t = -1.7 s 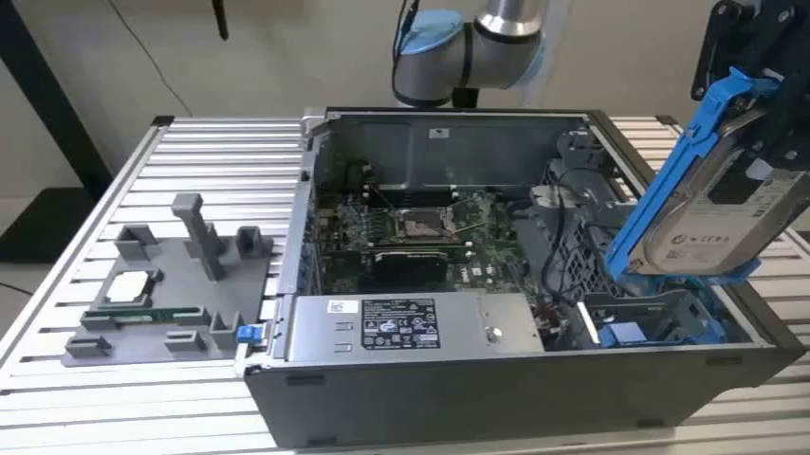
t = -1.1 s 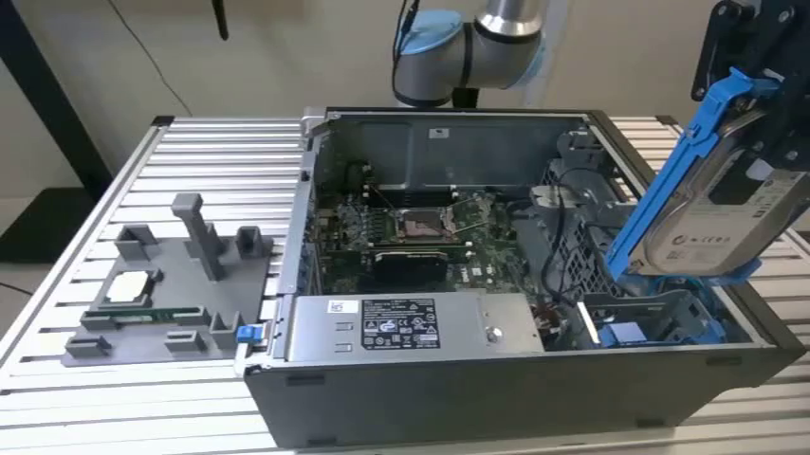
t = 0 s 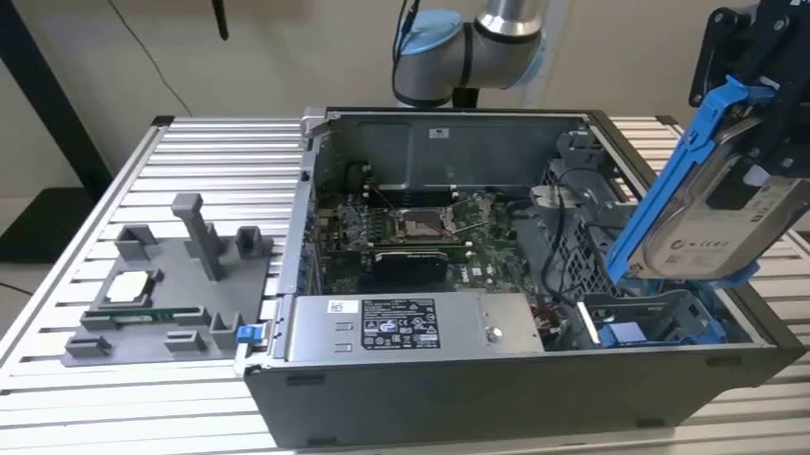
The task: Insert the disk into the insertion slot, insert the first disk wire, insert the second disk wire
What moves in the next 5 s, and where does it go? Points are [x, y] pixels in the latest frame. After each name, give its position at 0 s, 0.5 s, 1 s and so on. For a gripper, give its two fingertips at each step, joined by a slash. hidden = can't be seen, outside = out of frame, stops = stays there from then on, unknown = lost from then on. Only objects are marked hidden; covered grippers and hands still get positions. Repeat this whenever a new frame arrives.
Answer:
hard disk in blue caddy: [738, 198] [733, 205] [731, 208] [729, 210] [725, 214] [720, 219] [715, 223] [711, 227] [707, 231] [702, 236] [697, 245]
gripper: [711, 193]/[711, 193] [707, 199]/[707, 199] [705, 201]/[705, 201] [704, 202]/[704, 202] [699, 206]/[699, 206] [694, 211]/[694, 211] [692, 217]/[692, 217] [687, 219]/[687, 219] [683, 223]/[683, 223] [679, 231]/[679, 231] [676, 237]/[676, 237]

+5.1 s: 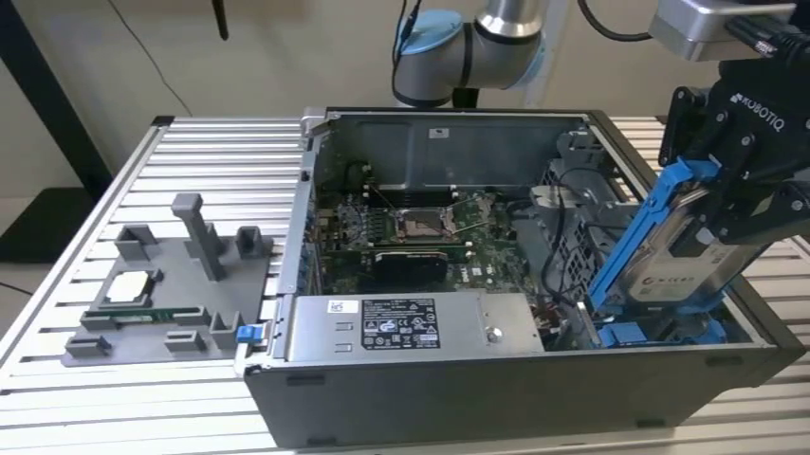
hard disk in blue caddy: [696, 246] [694, 251] [692, 255] [689, 259] [685, 264] [680, 270] [675, 276] [669, 284] [655, 299] [633, 317] [615, 331]
gripper: [676, 239]/[676, 239] [674, 244]/[674, 244] [672, 248]/[672, 248] [670, 252]/[670, 252] [666, 256]/[666, 256] [660, 263]/[660, 263] [656, 270]/[656, 270] [653, 274]/[653, 274] [637, 228]/[687, 308] [641, 221]/[693, 301] [641, 210]/[692, 291]

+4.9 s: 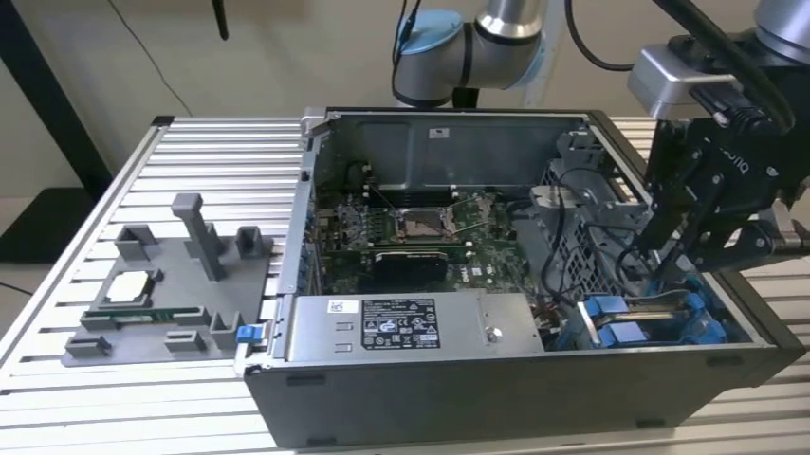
gripper: [642, 213]/[694, 294] [639, 198]/[684, 280] [643, 192]/[687, 273] [638, 187]/[680, 265] [633, 185]/[675, 260] [646, 230]/[646, 230] [646, 230]/[646, 230] [646, 232]/[646, 232] [654, 241]/[654, 241] [660, 249]/[660, 249] [661, 257]/[661, 257]

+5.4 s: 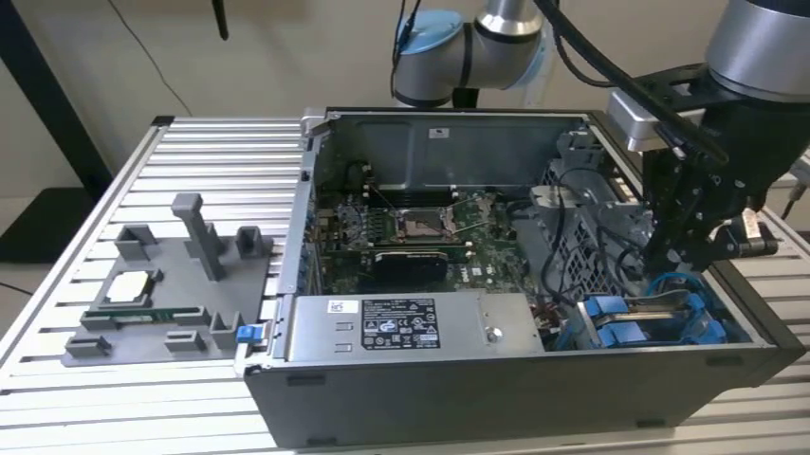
black disk wire: [621, 245] [625, 248] [628, 249] [630, 251] [632, 252] [633, 253] stops
gripper: [658, 262]/[658, 262] [661, 268]/[661, 268] [666, 270]/[666, 270] [666, 270]/[666, 270] [669, 272]/[669, 272] [668, 276]/[668, 276] [671, 281]/[671, 281] [672, 284]/[672, 284] stops

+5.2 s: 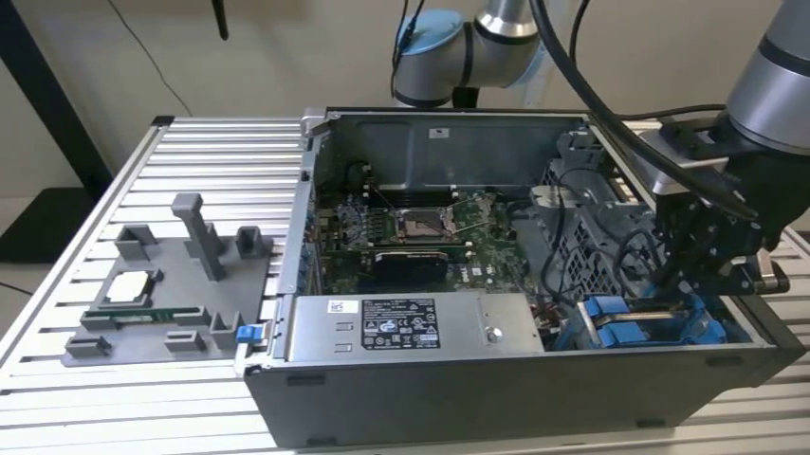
gripper: [670, 290]/[670, 290] [668, 291]/[668, 291] [669, 292]/[669, 292] [667, 296]/[667, 296] [671, 291]/[671, 291] [680, 278]/[680, 278] [689, 267]/[689, 267] [691, 265]/[691, 265] [693, 264]/[693, 264] [701, 261]/[701, 261] [711, 259]/[711, 259]

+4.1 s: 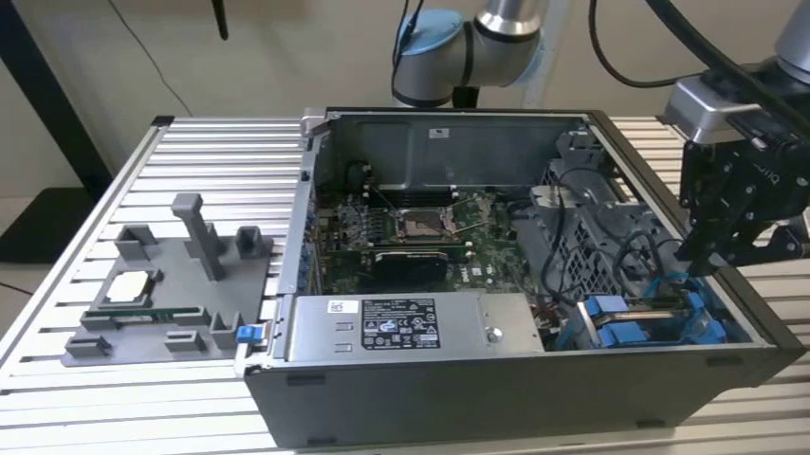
gripper: [694, 263]/[694, 263] [703, 260]/[703, 260] [713, 259]/[713, 259] [723, 257]/[723, 257] [717, 256]/[717, 256] [711, 250]/[711, 250] [707, 254]/[707, 254] [696, 236]/[721, 273] [688, 218]/[731, 290] [696, 261]/[696, 261] [694, 261]/[694, 261]

